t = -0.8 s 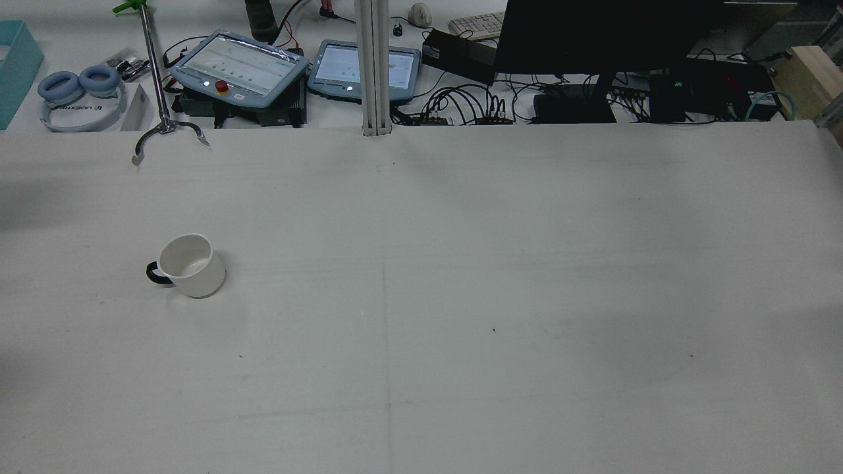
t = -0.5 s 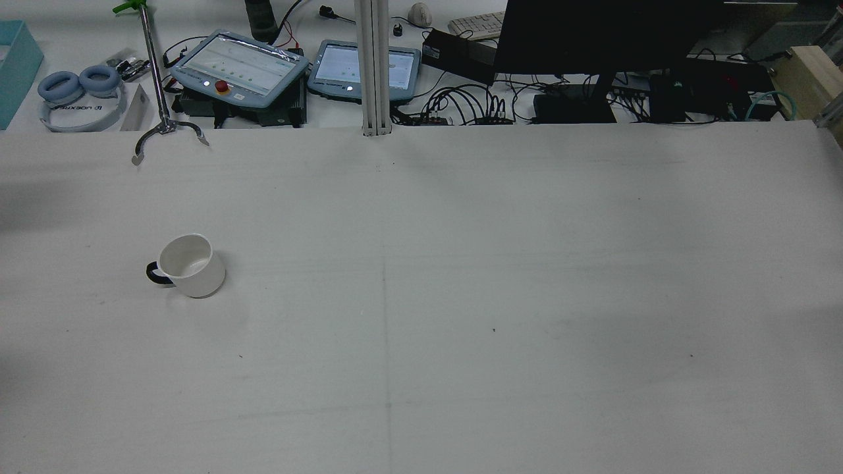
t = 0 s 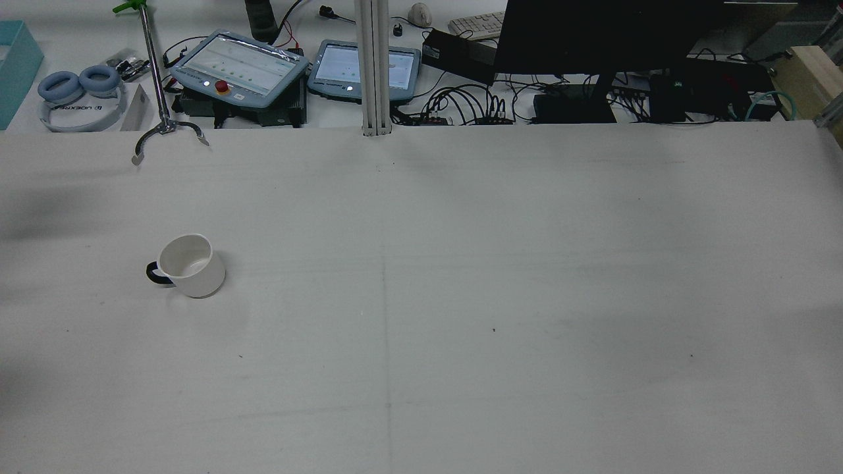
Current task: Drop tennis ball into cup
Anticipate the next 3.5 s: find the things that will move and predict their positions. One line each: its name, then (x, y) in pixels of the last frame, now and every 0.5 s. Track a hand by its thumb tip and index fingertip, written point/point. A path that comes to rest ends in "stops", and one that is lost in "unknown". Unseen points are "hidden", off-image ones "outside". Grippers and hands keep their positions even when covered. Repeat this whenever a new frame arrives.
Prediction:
yellow tennis ball: hidden (37, 142) (78, 169) (120, 197) (163, 232) (192, 263) stops
robot hand: outside (72, 164)/(101, 107) (110, 193)/(139, 135) (148, 221)/(176, 163) (173, 238)/(201, 179) (172, 236)/(200, 175) (146, 221)/(177, 159) outside

